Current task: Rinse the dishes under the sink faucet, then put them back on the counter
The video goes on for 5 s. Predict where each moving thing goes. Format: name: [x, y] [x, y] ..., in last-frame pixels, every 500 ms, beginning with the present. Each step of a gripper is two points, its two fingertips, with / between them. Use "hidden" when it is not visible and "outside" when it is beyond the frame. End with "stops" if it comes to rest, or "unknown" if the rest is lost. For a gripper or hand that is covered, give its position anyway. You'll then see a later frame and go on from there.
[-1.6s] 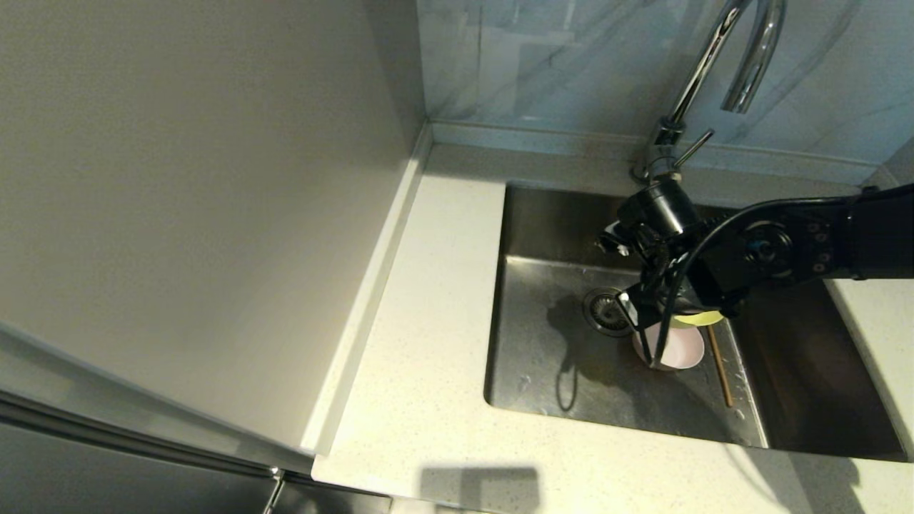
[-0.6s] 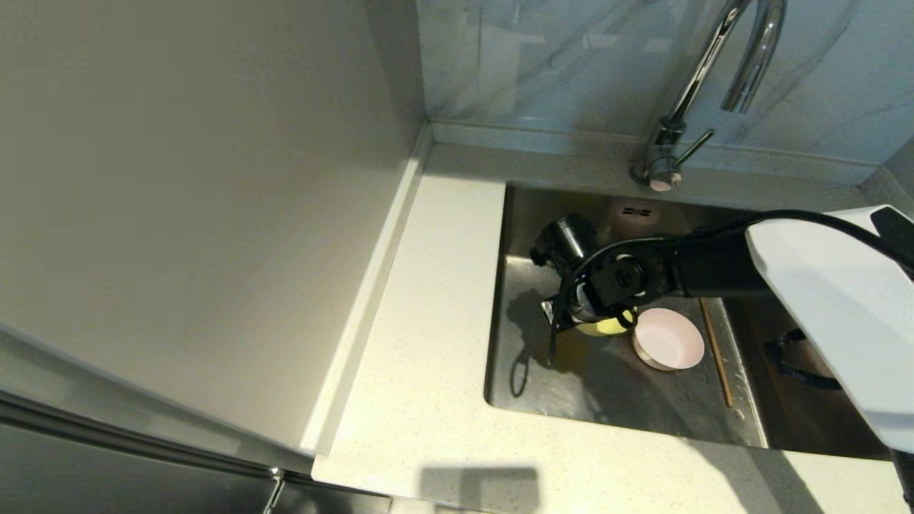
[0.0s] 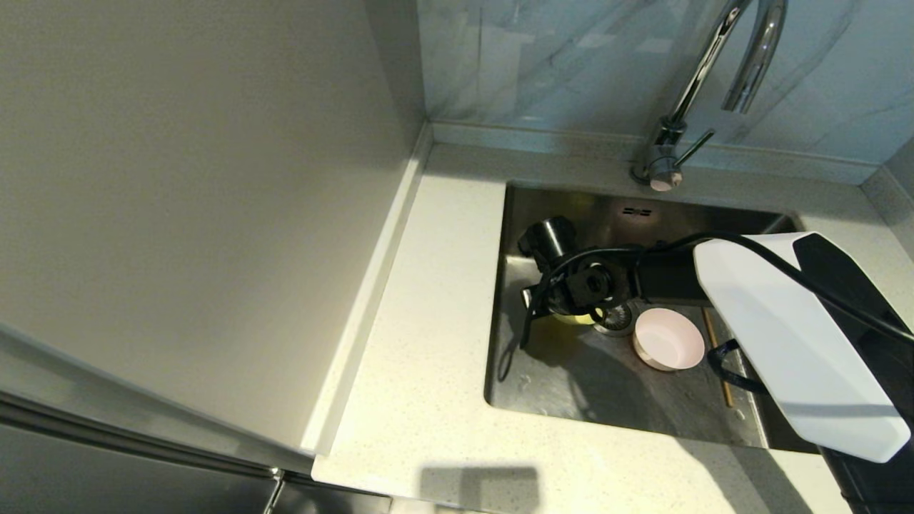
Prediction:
yellow bowl: [580, 297] [588, 303] [595, 309] stops
robot's right gripper: [551, 299]/[552, 299] [568, 309]/[569, 308] [568, 317]/[584, 312] [568, 297]/[607, 287] [703, 247]/[773, 233] [875, 259]/outside [901, 289]/outside outside outside outside outside

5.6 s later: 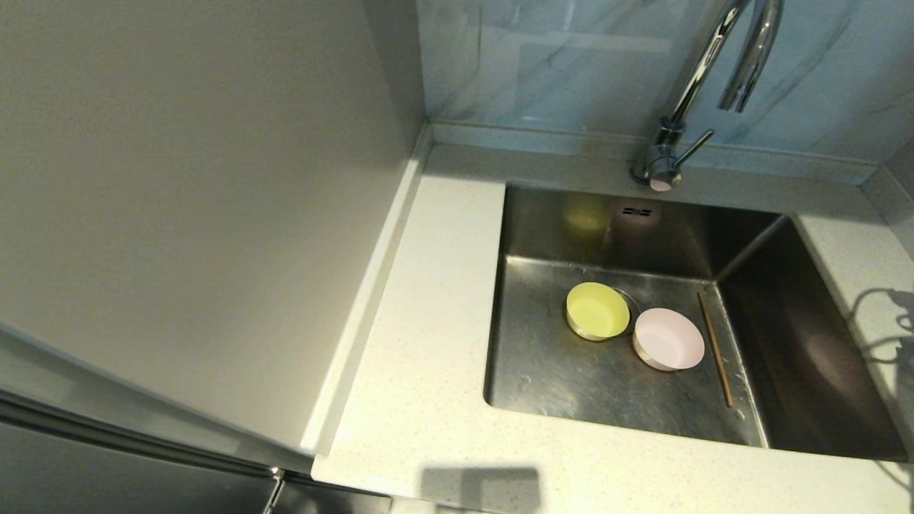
robot's right gripper: outside [900, 377]/outside [894, 372]/outside [903, 358]/outside [898, 368]/outside [889, 386]/outside [861, 383]/outside [843, 364]/[912, 355] [849, 340]/outside [862, 317]/outside [881, 337]/outside

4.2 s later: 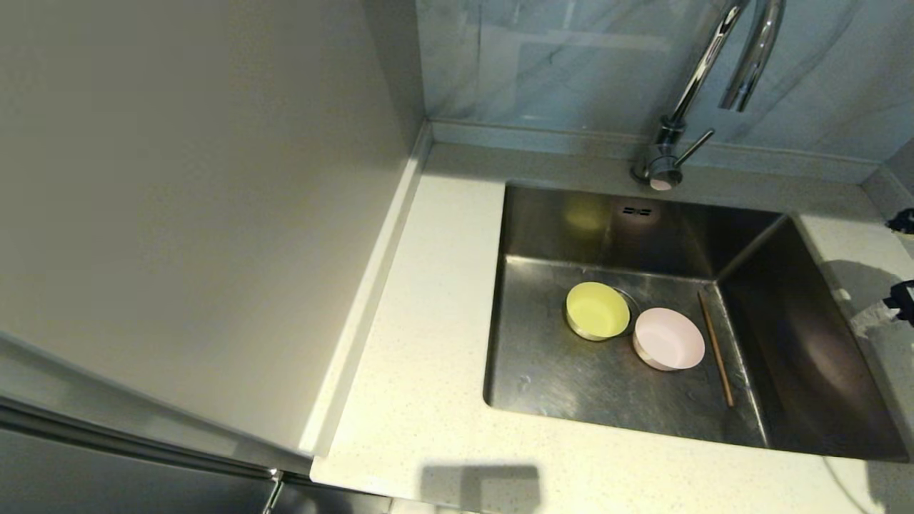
robot's right gripper: [853, 331]/outside [867, 323]/outside [896, 343]/outside [901, 351]/outside [890, 348]/outside [909, 362]/outside [897, 371]/outside [886, 382]/outside [890, 367]/outside [904, 370]/outside [913, 370]/outside

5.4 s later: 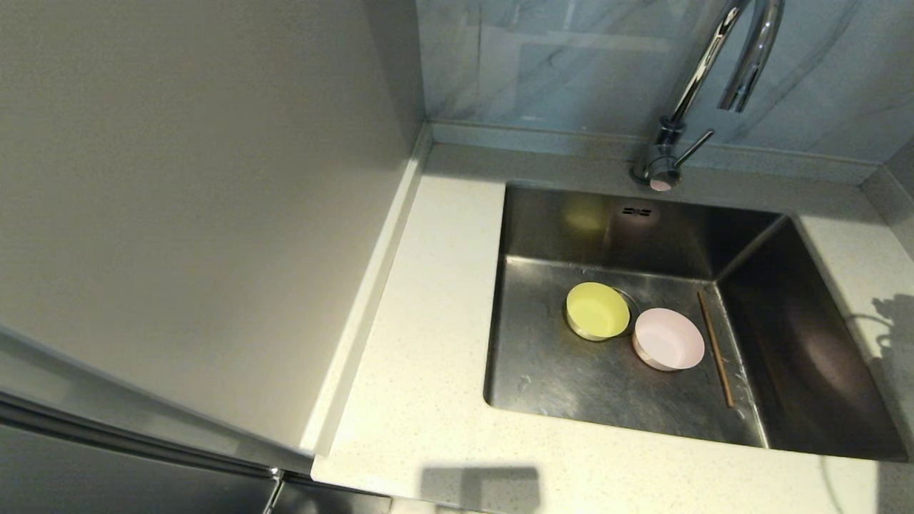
robot's right gripper: outside outside outside outside outside [904, 359]/outside [898, 354]/outside [902, 354]/outside [898, 355]/outside [903, 361]/outside outside

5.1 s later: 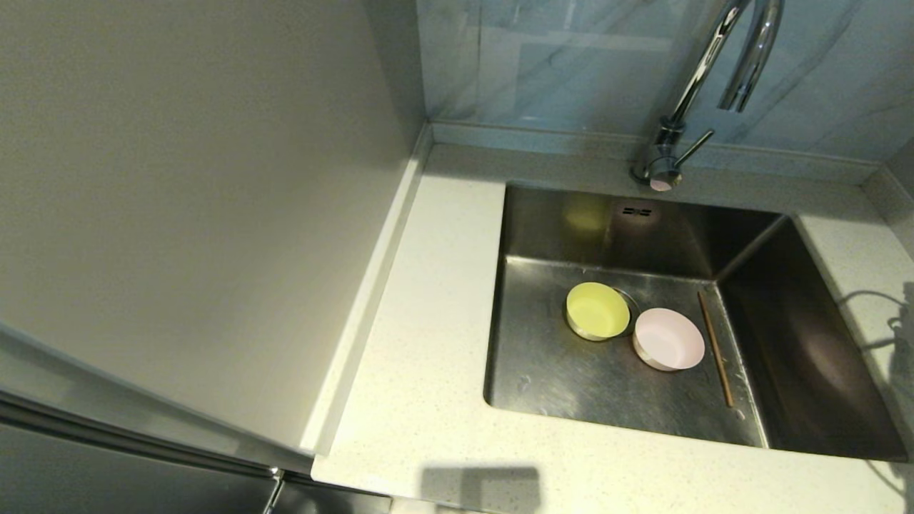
wooden chopstick: hidden hidden hidden [856, 324] [797, 327] [775, 332] [754, 341] [730, 360] stops
robot's right gripper: outside outside outside [852, 338]/[856, 338] [800, 339]/[803, 339] [777, 344]/[780, 344] [746, 343]/[770, 344] [748, 327]/[802, 329] [907, 315]/outside outside outside

